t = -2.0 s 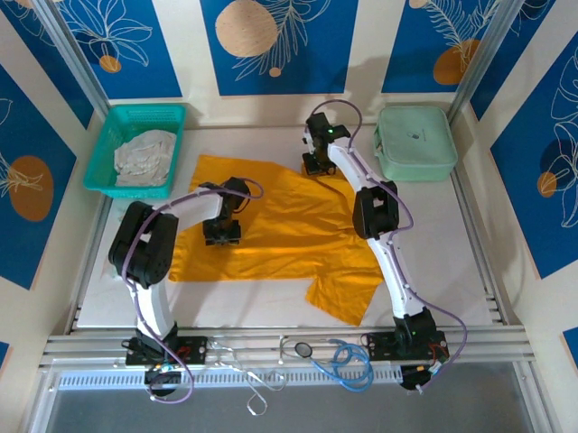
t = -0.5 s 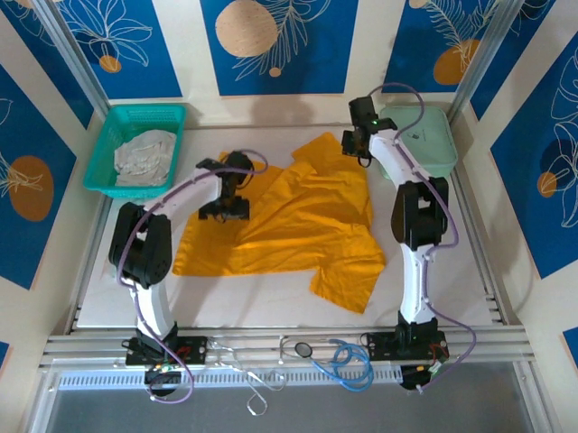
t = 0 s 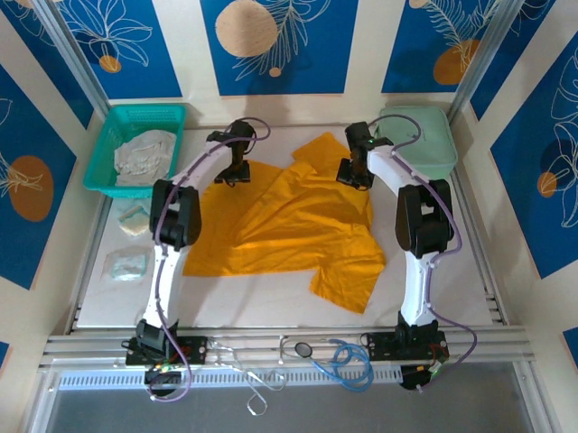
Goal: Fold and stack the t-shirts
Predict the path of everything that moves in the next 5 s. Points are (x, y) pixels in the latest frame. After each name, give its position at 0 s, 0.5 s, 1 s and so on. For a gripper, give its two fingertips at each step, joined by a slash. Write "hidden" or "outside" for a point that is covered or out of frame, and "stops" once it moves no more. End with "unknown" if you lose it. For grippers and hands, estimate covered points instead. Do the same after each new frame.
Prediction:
robot's left gripper: (223, 180)/(240, 180) (210, 179)/(226, 176) (200, 183)/(218, 177) (209, 157)/(240, 151) (211, 234)/(242, 232) (210, 233)/(239, 231) (205, 232)/(234, 231) (200, 231)/(230, 231) (195, 231)/(227, 233) (194, 235)/(224, 238) (194, 235)/(225, 238)
robot's right gripper: (351, 183)/(351, 184) (358, 199)/(359, 200) (363, 202)/(364, 202) (378, 196)/(392, 204) (381, 239)/(392, 244) (372, 238)/(378, 241) (380, 229)/(381, 229) (371, 227)/(382, 227) (377, 201)/(389, 204) (370, 194)/(377, 196) (362, 176)/(362, 176)

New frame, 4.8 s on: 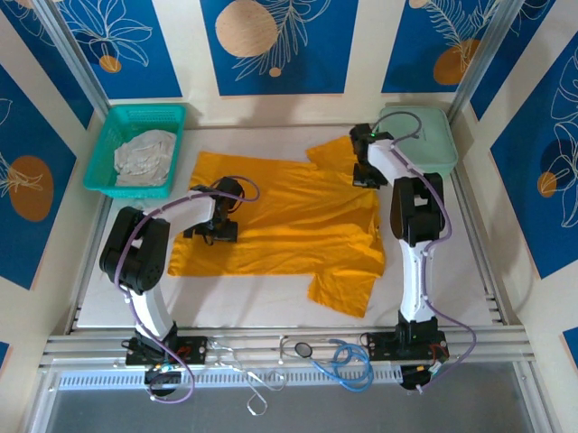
robot's left gripper: (194, 235)/(225, 238) (194, 235)/(225, 238) (194, 235)/(225, 238) (190, 238)/(221, 239) (190, 239)/(221, 240) (192, 239)/(223, 240) (216, 192)/(249, 196) (292, 159)/(316, 165) (294, 178)/(316, 181) (282, 178)/(304, 183) (288, 176)/(313, 182)
robot's right gripper: (373, 187)/(374, 187) (355, 173)/(357, 172) (368, 180)/(379, 179) (342, 177)/(343, 177) (313, 170)/(314, 170) (291, 163)/(291, 163) (334, 153)/(339, 157) (371, 236)/(371, 236) (379, 245)/(379, 245) (396, 247)/(397, 247) (382, 213)/(390, 218)

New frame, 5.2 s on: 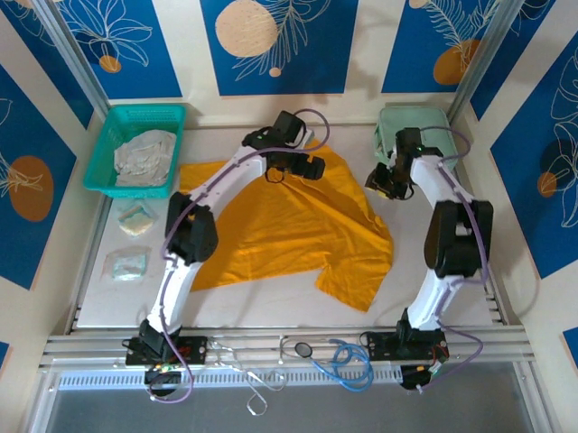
robot's left gripper: (290, 164)/(317, 171) (244, 227)/(273, 234) (233, 234)/(263, 239) (229, 239)/(259, 244) (230, 240)/(260, 244) (231, 241)/(261, 244) stops
robot's right gripper: (371, 189)/(380, 193) (349, 170)/(359, 173) (344, 179)/(345, 179) (300, 194)/(308, 191) (314, 194)/(330, 194) (322, 190)/(338, 202) (324, 196)/(328, 200) (332, 134)/(332, 134) (347, 144)/(347, 144) (358, 169)/(378, 170) (354, 196)/(370, 197)

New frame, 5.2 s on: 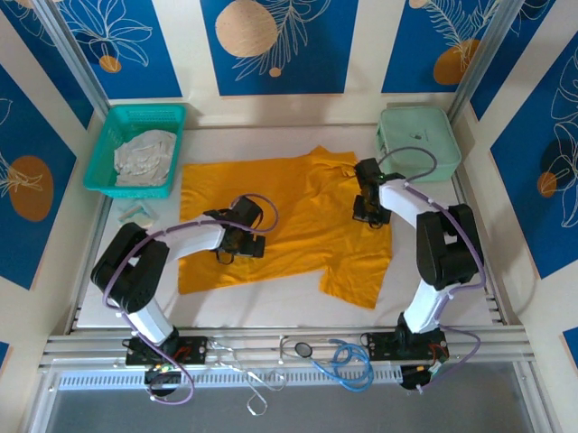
orange t-shirt: (287, 224) (287, 224) (295, 227) (295, 227) (295, 228) (295, 229) (293, 234) stops
robot's left gripper: (225, 245)/(255, 249) (224, 247)/(255, 251) (226, 247)/(256, 250) (230, 234)/(261, 238) (233, 237)/(263, 240) (231, 241)/(261, 245) stops
robot's right gripper: (369, 219)/(372, 219) (383, 230)/(384, 230) (390, 246)/(390, 247) (361, 165)/(364, 166) (345, 169)/(355, 172) (346, 181)/(346, 181) (327, 210)/(333, 211) (329, 176)/(340, 179) (321, 176)/(329, 176) (317, 177)/(325, 177) (323, 177)/(324, 177)

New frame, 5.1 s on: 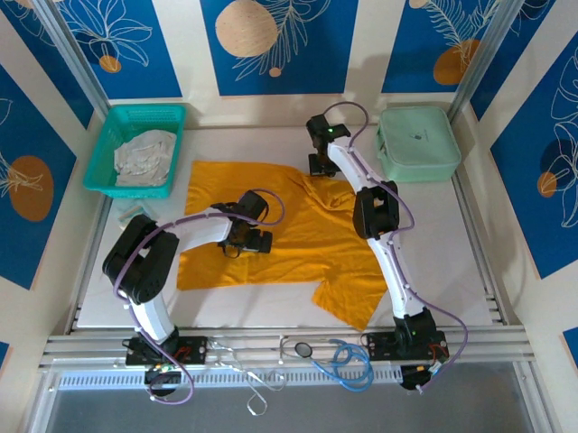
orange t-shirt: (292, 235) (299, 224) stops
robot's left gripper: (233, 242)/(263, 246) (235, 239)/(265, 243) (238, 236)/(268, 240) (222, 258)/(253, 261) (221, 172)/(252, 172) (228, 172)/(248, 170) (203, 184)/(223, 178) (200, 186)/(225, 177) (194, 158)/(226, 149) (190, 257)/(212, 251) (199, 250)/(221, 245)
robot's right gripper: (326, 174)/(327, 174) (329, 119)/(338, 116) (334, 156)/(352, 152) (353, 175)/(360, 177) (345, 183)/(346, 183) (349, 179)/(350, 179) (357, 184)/(358, 184) (360, 189)/(360, 189) (353, 189)/(362, 192) (354, 253)/(369, 256) (350, 250)/(366, 252)

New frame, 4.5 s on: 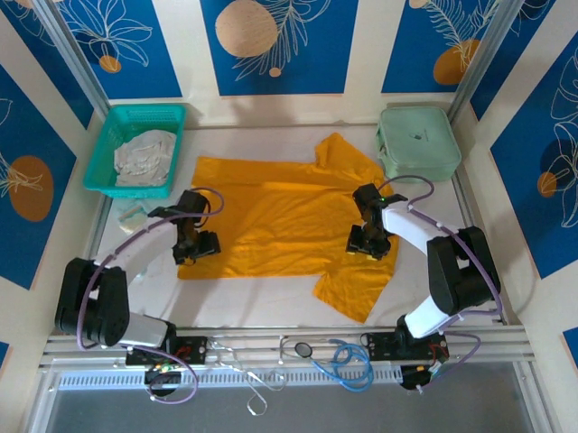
orange t-shirt: (296, 223) (298, 219) (297, 208) (294, 203) (295, 205) (295, 209) (296, 215) (297, 231) stops
robot's left gripper: (190, 257)/(213, 251) (199, 250)/(221, 244) (195, 234)/(218, 229) (188, 223)/(213, 219) (196, 179)/(226, 174) (212, 182)/(231, 179) (213, 198)/(225, 195) (210, 211)/(222, 209) (198, 202)/(218, 198) (206, 179)/(226, 177) (206, 171)/(220, 172)
robot's right gripper: (354, 253)/(369, 256) (350, 250)/(366, 252) (355, 226)/(371, 228) (357, 216)/(371, 219) (340, 171)/(357, 173) (342, 173)/(355, 173) (352, 191)/(353, 191) (359, 202)/(359, 202) (363, 205)/(364, 205) (357, 210)/(370, 212) (364, 217)/(375, 218)

